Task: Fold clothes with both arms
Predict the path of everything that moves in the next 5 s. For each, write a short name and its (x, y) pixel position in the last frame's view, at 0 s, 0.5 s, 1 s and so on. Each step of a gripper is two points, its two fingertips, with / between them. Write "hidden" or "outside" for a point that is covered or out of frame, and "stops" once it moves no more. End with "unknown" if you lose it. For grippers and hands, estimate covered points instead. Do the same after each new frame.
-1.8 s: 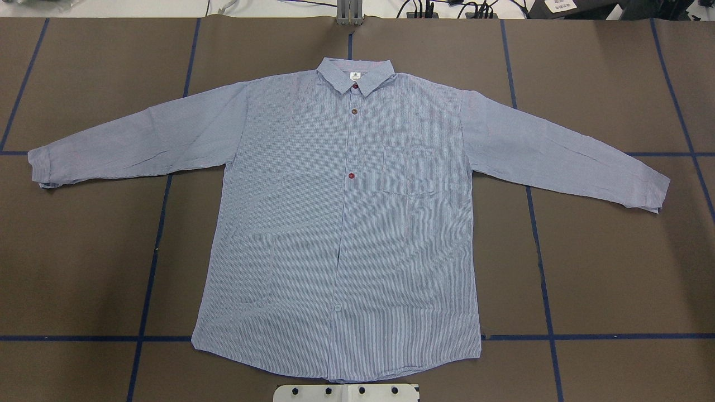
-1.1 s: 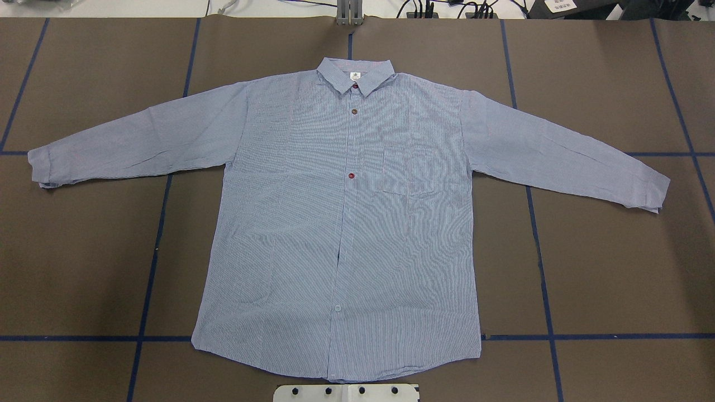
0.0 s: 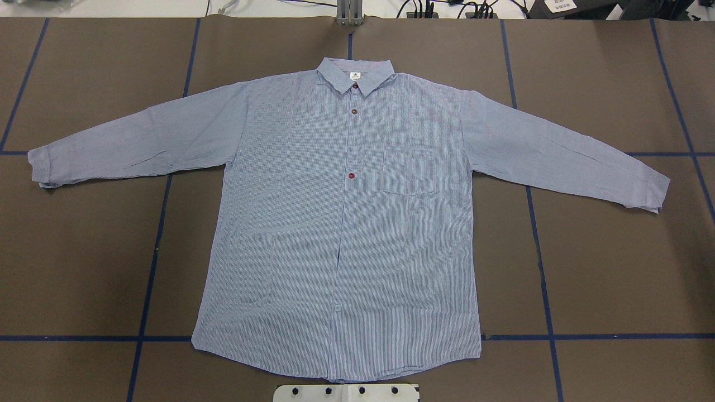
robot's right gripper: outside (696, 182)/outside (671, 193)/(706, 193) (653, 195)/(688, 195) (645, 196)/(678, 196) (647, 201)/(676, 201) (650, 203)/(671, 203) (648, 205)/(667, 205) (649, 207)/(666, 207) (654, 207)/(662, 207) (657, 207)/(659, 207)

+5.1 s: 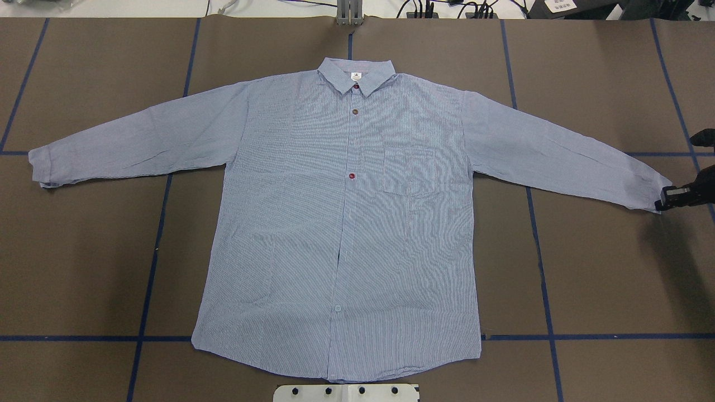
light blue striped shirt: (345, 209) (345, 208) (345, 208) (335, 208) (326, 211) (322, 213) stops
robot's right gripper: (657, 206)/(659, 206) (654, 198)/(655, 198) (632, 168)/(632, 168) (540, 124)/(540, 123) (439, 115)/(440, 115) (376, 112)/(377, 111) (353, 109)/(353, 109) (334, 110)/(335, 110) (320, 118)/(321, 118) (306, 131)/(307, 131) (297, 142)/(298, 142)

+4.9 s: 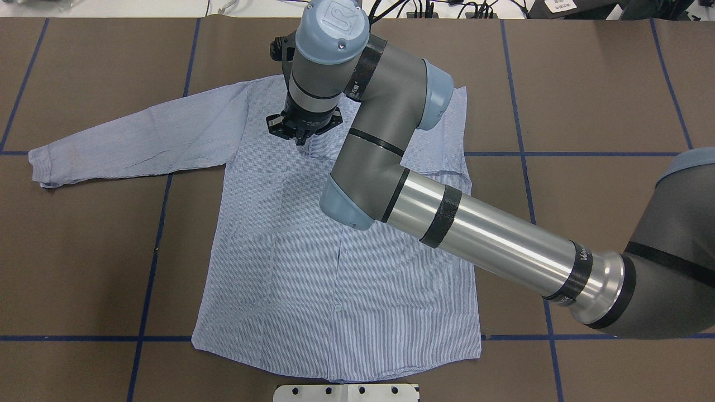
robot's left gripper: outside outside outside outside outside outside outside/(4, 137) (6, 161)/(43, 154) (21, 167)/(49, 162) (27, 167)/(46, 163) (30, 167)/(44, 164)
robot's right gripper: (298, 141)/(299, 140) (302, 147)/(303, 147) (306, 149)/(306, 149) (273, 148)/(281, 146) (236, 148)/(277, 140) (246, 144)/(295, 138) (318, 134)/(368, 130) (395, 125)/(448, 120) (420, 127)/(474, 121) stops

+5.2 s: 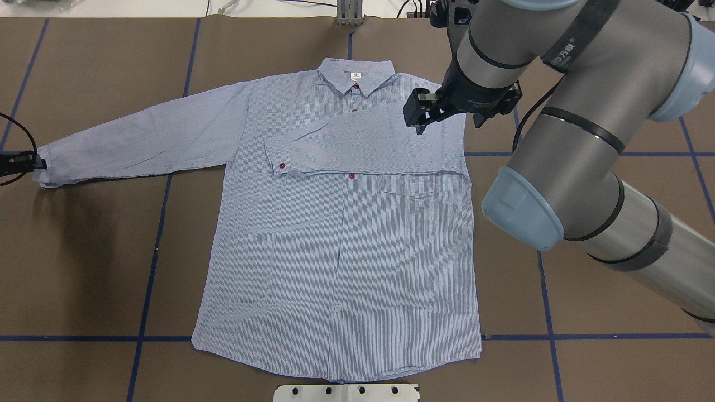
light blue striped shirt: (320, 214) (320, 214) (320, 214) (323, 214) (332, 217) (340, 220) (345, 224) stops
robot's left gripper: (31, 167)/(43, 164) (39, 164)/(39, 164) (42, 159)/(42, 159) (77, 125)/(78, 125) (160, 89)/(160, 89) (257, 64)/(257, 64) (333, 47)/(333, 47) (361, 61)/(361, 61) (381, 108)/(381, 108) (405, 160)/(406, 159) (415, 177)/(435, 163)
robot's right gripper: (419, 130)/(472, 123) (419, 131)/(472, 124) (419, 133)/(472, 126) (428, 139)/(480, 132) (470, 143)/(522, 138) (531, 145)/(583, 138) (568, 147)/(618, 137) (571, 148)/(621, 138) (571, 148)/(621, 138) (566, 150)/(616, 141) (563, 150)/(612, 141)

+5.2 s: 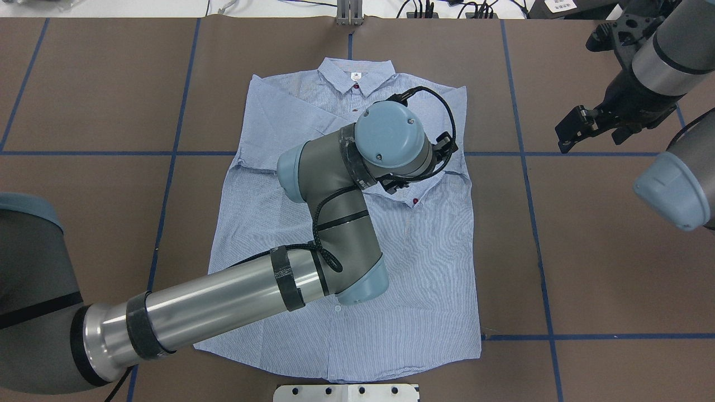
robot's left gripper: (408, 180)/(439, 160) (363, 194)/(404, 174) (307, 202)/(350, 187) (257, 204)/(301, 194) (240, 207)/(284, 199) stops
robot's right gripper: (562, 149)/(612, 141) (531, 159)/(579, 155) (493, 190)/(540, 189) (454, 236)/(501, 237) (434, 300)/(480, 302) (452, 317)/(498, 320) (450, 330)/(496, 332) (451, 335)/(496, 337) (454, 337)/(494, 339) (455, 334)/(495, 335) (457, 330)/(497, 332)

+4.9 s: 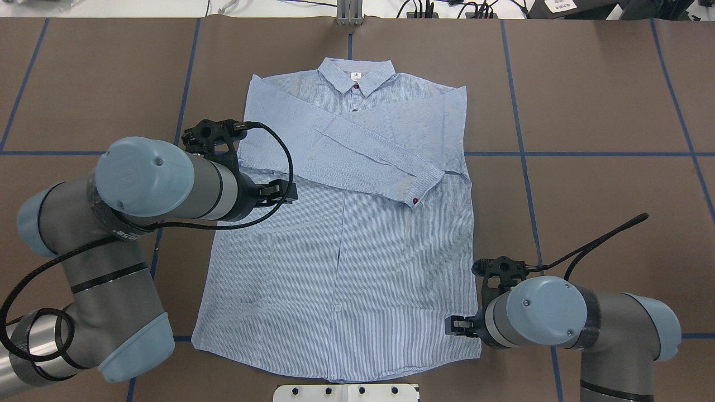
robot's right gripper: (457, 330)/(497, 332) (455, 329)/(489, 331) (457, 330)/(486, 332) (459, 330)/(483, 331) (461, 330)/(480, 331) (467, 330)/(475, 330) (465, 328)/(487, 330) (466, 329)/(491, 331) (464, 330)/(489, 333) stops

